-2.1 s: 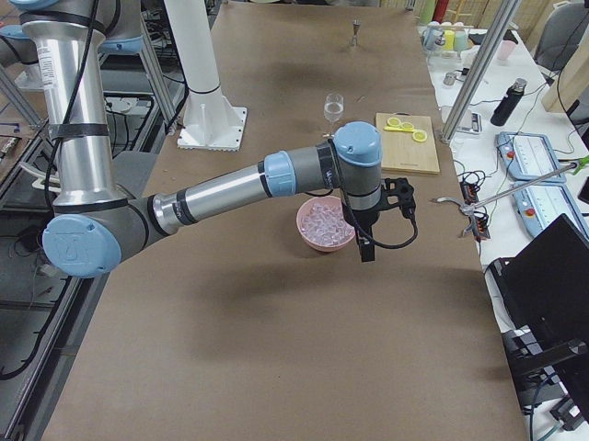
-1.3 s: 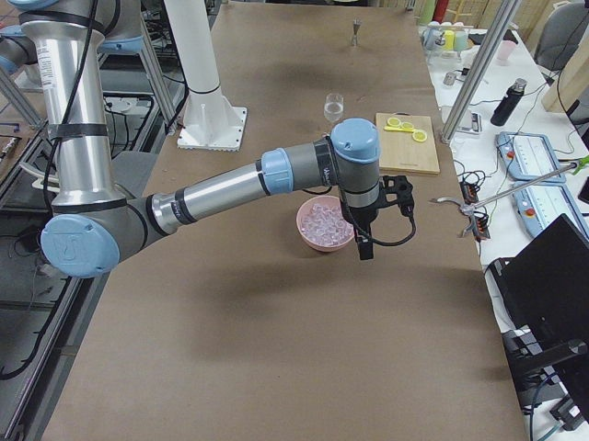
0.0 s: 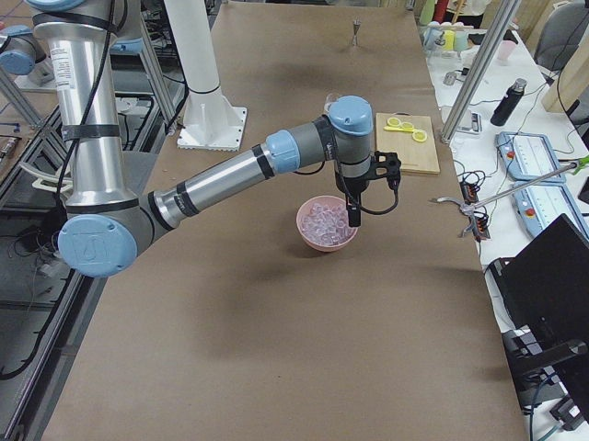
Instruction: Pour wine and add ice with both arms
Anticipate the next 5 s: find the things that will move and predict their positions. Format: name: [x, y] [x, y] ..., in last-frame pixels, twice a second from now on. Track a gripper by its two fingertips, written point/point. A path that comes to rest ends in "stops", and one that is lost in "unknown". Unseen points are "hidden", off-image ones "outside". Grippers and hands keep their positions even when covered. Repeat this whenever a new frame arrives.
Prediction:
robot's left gripper: outside outside outside/[350, 3] [349, 6]/[350, 14] [348, 16]/[350, 23] [348, 25]/[350, 33] [348, 27]/[349, 36] [349, 27]/[350, 37] [349, 32]/[349, 41] stops
robot's right gripper: [351, 194]/[353, 221] [346, 192]/[349, 217] [341, 196]/[348, 218] [333, 203]/[342, 225] [332, 214]/[341, 236] [324, 211]/[332, 233] [319, 209]/[326, 230] [319, 213]/[325, 233] [319, 216]/[325, 236] [319, 214]/[324, 231] [318, 203]/[323, 219]

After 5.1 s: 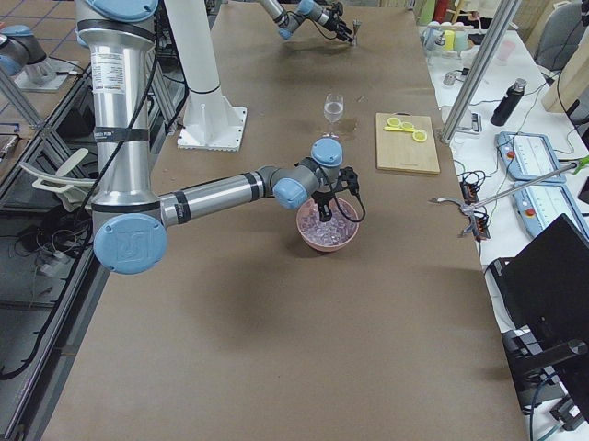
steel jigger: [355, 32] [355, 32] [355, 32] [355, 32] [355, 32] [357, 31] [364, 25] [370, 19] [377, 12] [373, 24] [368, 36]
clear ice cube: [324, 224] [324, 224] [324, 224] [324, 224] [324, 224] [324, 224] [325, 222] [326, 219] [327, 217] [333, 200] [340, 181]
robot's left gripper: [348, 34]/[349, 42] [350, 33]/[350, 40] [353, 31]/[353, 38] [354, 32]/[355, 38] [356, 33]/[356, 38] [357, 34]/[357, 37] [362, 30]/[362, 32] [371, 21]/[371, 24] [378, 15]/[378, 18] [376, 27]/[376, 31] [373, 42]/[372, 47]
robot's right gripper: [318, 204]/[323, 220] [319, 207]/[324, 223] [319, 207]/[324, 223] [318, 208]/[322, 224] [316, 209]/[321, 226] [315, 210]/[320, 226] [317, 212]/[319, 221] [317, 213]/[319, 219] [320, 210]/[322, 216] [325, 189]/[326, 195] [335, 173]/[336, 179]

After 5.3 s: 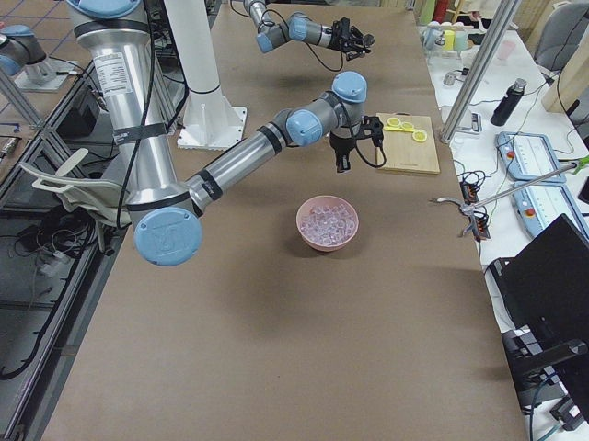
steel jigger: [365, 43] [361, 47] [356, 51] hidden hidden hidden hidden hidden hidden hidden hidden
clear ice cube: [344, 171] [347, 168] [349, 165] [349, 165] [350, 164] [350, 162] [350, 161] [348, 152] [346, 143] [347, 129] [347, 115]
robot's left gripper: [368, 47]/[368, 52] [363, 51]/[363, 56] [357, 55]/[357, 60] [356, 61]/[355, 66] [355, 65]/[354, 71] [352, 68]/[351, 73] [347, 72]/[346, 77] [345, 73]/[344, 79] [344, 72]/[344, 77] [339, 60]/[338, 65] [344, 54]/[343, 59]
robot's right gripper: [340, 165]/[341, 171] [343, 160]/[344, 166] [345, 160]/[346, 166] [345, 160]/[346, 166] [345, 159]/[346, 164] [346, 158]/[347, 163] [346, 156]/[346, 161] [344, 148]/[344, 154] [343, 138]/[343, 144] [343, 130]/[343, 135] [348, 111]/[348, 116]

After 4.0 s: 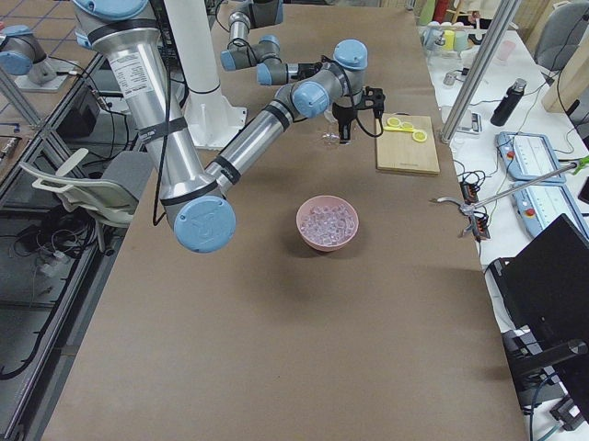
steel jigger: hidden hidden hidden hidden hidden [357, 41] [357, 36] [354, 32] [351, 29] stops
clear ice cube: [346, 142] [347, 128] [347, 114] [348, 100] [345, 96] [342, 93] [338, 94] [336, 96] [334, 98] [333, 101] [333, 106]
robot's left gripper: [344, 72]/[344, 77] [339, 59]/[338, 64] [345, 53]/[344, 58] [354, 48]/[354, 52] [354, 51]/[353, 54] [353, 49]/[353, 51] [355, 43]/[354, 45] [352, 36]/[352, 39] [350, 31]/[350, 34] stops
robot's right gripper: [343, 138]/[343, 143] [343, 129]/[343, 134] [348, 110]/[348, 115] [345, 95]/[345, 100] [342, 89]/[341, 94] [342, 91]/[341, 96] [339, 92]/[338, 96] [337, 93]/[336, 97] [335, 93]/[334, 98] [336, 87]/[333, 99] [349, 95]/[348, 110]

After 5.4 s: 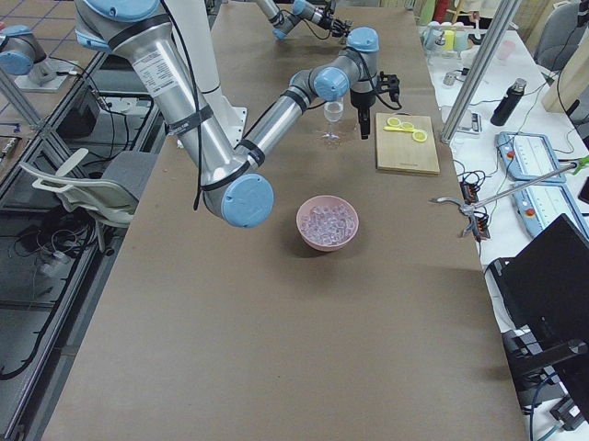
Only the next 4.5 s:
robot's left gripper: [346, 34]/[346, 37] [346, 34]/[345, 37] [341, 33]/[340, 37] [337, 29]/[334, 37] [329, 20]/[325, 29] [327, 0]/[324, 7] outside outside stops
robot's right gripper: [362, 119]/[364, 137] [370, 160]/[374, 181] [374, 191]/[377, 215] [374, 221]/[375, 249] [360, 250]/[360, 281] stops

